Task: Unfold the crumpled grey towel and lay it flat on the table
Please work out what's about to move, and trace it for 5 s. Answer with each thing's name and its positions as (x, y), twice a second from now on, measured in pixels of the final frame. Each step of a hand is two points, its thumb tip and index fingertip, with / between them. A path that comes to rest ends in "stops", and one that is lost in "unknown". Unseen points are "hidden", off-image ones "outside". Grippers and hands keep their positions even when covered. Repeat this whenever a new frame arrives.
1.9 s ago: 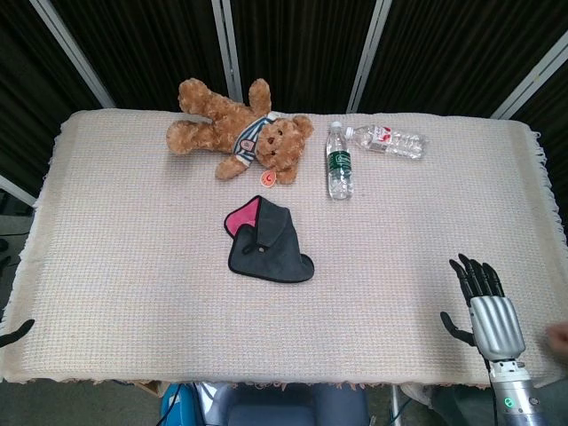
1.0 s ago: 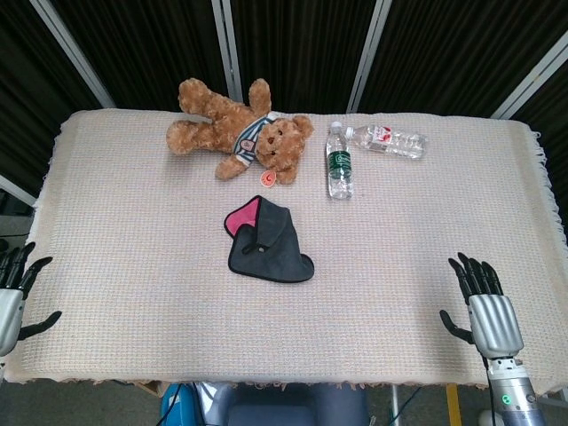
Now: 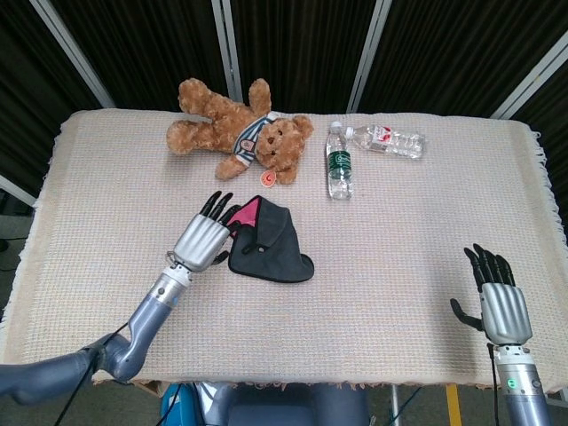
grey and pink towel: (268, 242) (268, 242) (268, 242) (268, 242) (270, 241) (283, 231) (316, 215) (312, 181) (290, 179) (314, 210) (333, 217)
left robot hand: (227, 253)/(239, 229) (251, 248)/(259, 236) (249, 249)/(253, 243) (253, 246)/(256, 241) (276, 220)/(279, 216) (318, 185)/(321, 180) (349, 166)/(351, 162) (328, 134)/(330, 130) (307, 134)/(310, 130) (355, 170)/(357, 165) (377, 181)/(379, 176)
right robot hand: (453, 300)/(465, 248) (456, 297)/(470, 246) (455, 298)/(470, 247) (453, 299)/(468, 248) (441, 294)/(454, 243) (421, 283)/(431, 231) (409, 280)/(418, 228) (408, 280)/(416, 227) (409, 282)/(418, 229) (417, 277)/(427, 225) (403, 283)/(412, 232)

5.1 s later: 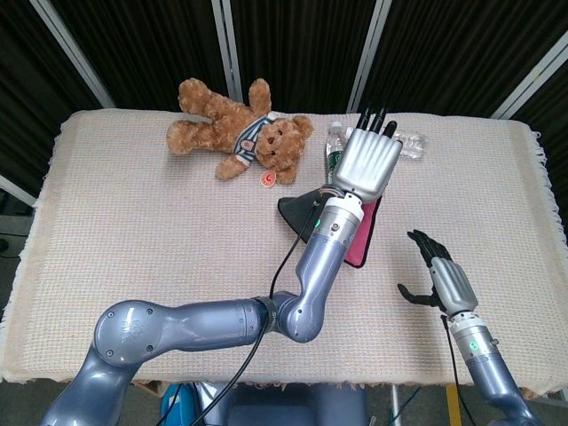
grey and pink towel: (335, 217) (338, 217) (336, 217) (333, 219) (333, 219) (336, 220) (337, 211) (329, 204) (327, 190) (332, 185) (332, 200)
left robot hand: (379, 181)/(382, 177) (383, 182)/(386, 178) (381, 186)/(383, 182) (377, 187)/(379, 182) (376, 186)/(378, 180) (370, 181)/(372, 176) (346, 175)/(348, 170) (299, 165)/(301, 160) (275, 155)/(276, 150) (273, 158)/(274, 152) (264, 179)/(265, 174)
right robot hand: (399, 285)/(407, 233) (380, 280)/(382, 247) (361, 274)/(367, 248) (353, 272)/(361, 253) (351, 270)/(359, 254) (356, 269)/(364, 252) (373, 243)/(383, 228) (385, 212)/(393, 201) (383, 183)/(390, 173) (388, 169)/(394, 159) (394, 189)/(400, 179)

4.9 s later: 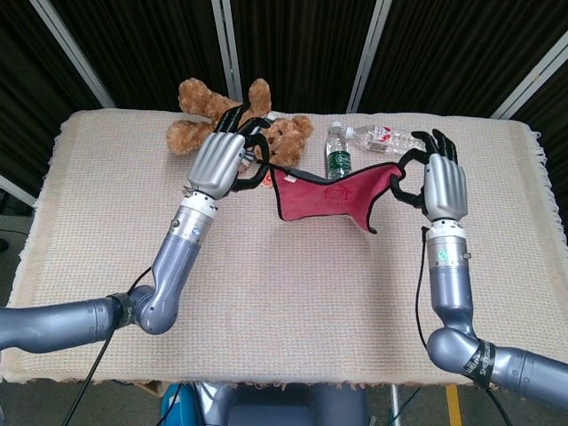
grey and pink towel: (333, 193) (328, 227) (317, 250) (315, 266) (316, 280) (318, 289) (319, 289) (321, 292) (321, 294) (323, 304) (323, 304)
left robot hand: (265, 167)/(266, 162) (260, 228)/(261, 223) (251, 278)/(252, 273) (247, 306)/(247, 301) (243, 325)/(244, 319) (238, 336)/(239, 331) (246, 337)/(247, 332) (252, 341)/(253, 336) (251, 347)/(254, 340) (236, 346)/(244, 322) (194, 327)/(202, 280)
right robot hand: (393, 178)/(399, 168) (397, 234)/(400, 226) (392, 277)/(394, 270) (393, 301)/(394, 293) (394, 322)/(395, 315) (392, 335)/(393, 328) (393, 335)/(394, 328) (394, 341)/(395, 334) (397, 338)/(391, 330) (400, 341)/(395, 298) (407, 321)/(408, 274)

